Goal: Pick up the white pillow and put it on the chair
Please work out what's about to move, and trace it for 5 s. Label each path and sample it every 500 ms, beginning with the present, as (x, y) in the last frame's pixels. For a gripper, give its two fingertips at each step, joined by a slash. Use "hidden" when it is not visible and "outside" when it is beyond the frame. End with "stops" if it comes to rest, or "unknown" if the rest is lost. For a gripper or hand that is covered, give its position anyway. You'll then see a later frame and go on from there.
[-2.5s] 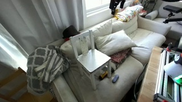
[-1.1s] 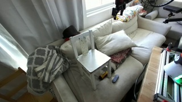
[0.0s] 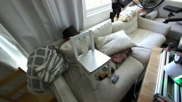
gripper: (118, 18)/(113, 22) (114, 21)/(113, 26) (113, 25)/(113, 29) (112, 25)/(113, 29) (110, 29)/(112, 32) (109, 33)/(111, 36) (110, 34)/(112, 37) (111, 37)/(113, 39) (112, 38)/(112, 39) (112, 37)/(112, 38) (113, 35)/(113, 35)

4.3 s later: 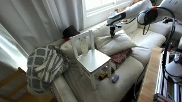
white pillow: (115, 43) (115, 42) (115, 40) (114, 38) (113, 37) (113, 35) (113, 33) (113, 31) (111, 30) (106, 33) (103, 36)
gripper: (112, 38)/(112, 38) (112, 36)/(113, 36) (114, 33)/(115, 33) (116, 29)/(116, 29) (116, 27)/(116, 27) (116, 28)/(116, 28) (115, 25)/(115, 26) (116, 20)/(117, 20) (116, 17)/(116, 18) (110, 20)/(111, 21) (108, 22)/(109, 22)

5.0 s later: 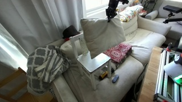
white pillow: (103, 36) (100, 38) (90, 41) (88, 43) (86, 44) (84, 45) (83, 47) stops
gripper: (108, 22)/(109, 22) (105, 24)/(106, 24) (96, 24)/(97, 25) (93, 27)/(94, 27) (90, 30)/(91, 30) (88, 31)/(88, 32) (87, 34)/(87, 35) (84, 30)/(88, 34) (85, 25)/(90, 31) (91, 13)/(94, 18) outside/(102, 1)

